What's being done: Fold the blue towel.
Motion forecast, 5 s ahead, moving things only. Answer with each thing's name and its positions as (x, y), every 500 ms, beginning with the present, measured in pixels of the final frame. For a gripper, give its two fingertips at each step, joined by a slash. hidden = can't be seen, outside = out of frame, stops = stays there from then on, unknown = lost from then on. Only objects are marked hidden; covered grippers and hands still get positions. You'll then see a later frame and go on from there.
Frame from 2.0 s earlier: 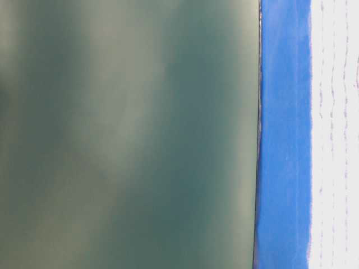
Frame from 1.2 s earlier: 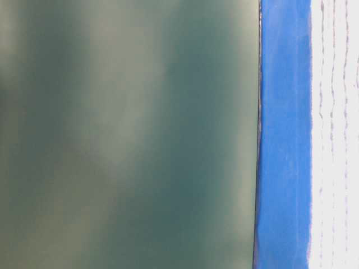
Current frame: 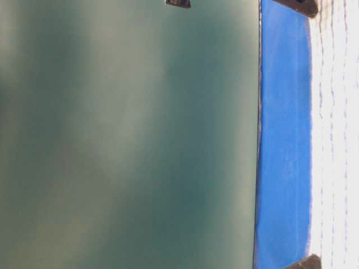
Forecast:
white towel with blue stripes: (335, 134) (334, 137) (327, 137) (324, 137) (334, 141) hidden hidden hidden hidden hidden (349, 252)
left gripper: (315, 256)/(320, 259) (308, 256)/(314, 261) (286, 253)/(292, 258) (277, 266)/(282, 268) outside outside outside outside outside outside outside
right gripper: (312, 16)/(316, 12) (310, 14)/(314, 10) (286, 13)/(290, 10) (272, 2)/(277, 1) outside outside outside outside outside outside outside

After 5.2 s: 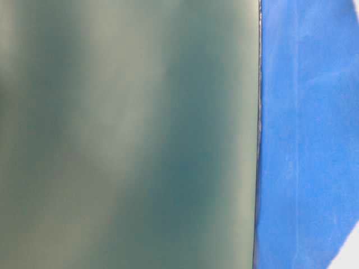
white towel with blue stripes: (349, 252) (315, 187) (285, 137) (285, 126) (285, 80) (277, 35) (283, 28) (305, 55) (315, 86) (322, 109) (324, 117)
left gripper: outside outside outside (220, 172)/(228, 176) (224, 56)/(233, 59) (243, 0)/(252, 0) (301, 0)/(311, 0) (344, 26)/(353, 28) (355, 90)/(357, 98) (311, 149)/(327, 168) (214, 192)/(229, 206)
right gripper: outside outside outside (193, 57)/(197, 53) (192, 96)/(196, 93) (204, 83)/(208, 80) (218, 63)/(222, 60) (220, 98)/(223, 94) (229, 121)/(232, 118) (205, 113)/(209, 110) (163, 58)/(168, 54)

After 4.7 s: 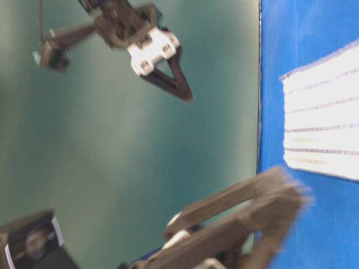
white towel with blue stripes: (324, 117) (324, 117) (324, 117) (324, 117) (324, 117) (324, 117) (323, 118) (315, 119) (312, 118) (325, 112) (345, 107)
left gripper: (280, 170)/(307, 196) (172, 206)/(180, 212) (204, 185)/(211, 190) (236, 164)/(242, 168) (273, 146)/(279, 149) (288, 143)/(293, 146) (286, 143)/(290, 146) (269, 148)/(273, 150) (261, 144)/(266, 147) (298, 147)/(305, 151) (348, 157)/(356, 164)
right gripper: (188, 102)/(193, 99) (148, 30)/(153, 26) (191, 49)/(196, 45) (234, 68)/(239, 64) (282, 88)/(286, 84) (288, 90)/(292, 86) (288, 90)/(292, 86) (269, 90)/(273, 87) (263, 80)/(267, 77) (298, 58)/(303, 54) (343, 41)/(349, 35)

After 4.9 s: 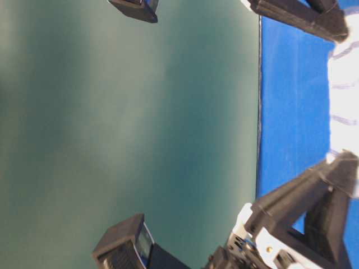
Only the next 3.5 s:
left gripper: (346, 152)/(356, 158) (355, 176)/(358, 189) (340, 188)/(353, 206) (260, 218)/(280, 230) (165, 266)/(170, 267) outside outside outside
right gripper: (340, 41)/(347, 35) (353, 41)/(355, 31) (335, 41)/(343, 27) (304, 40)/(324, 25) outside outside outside outside

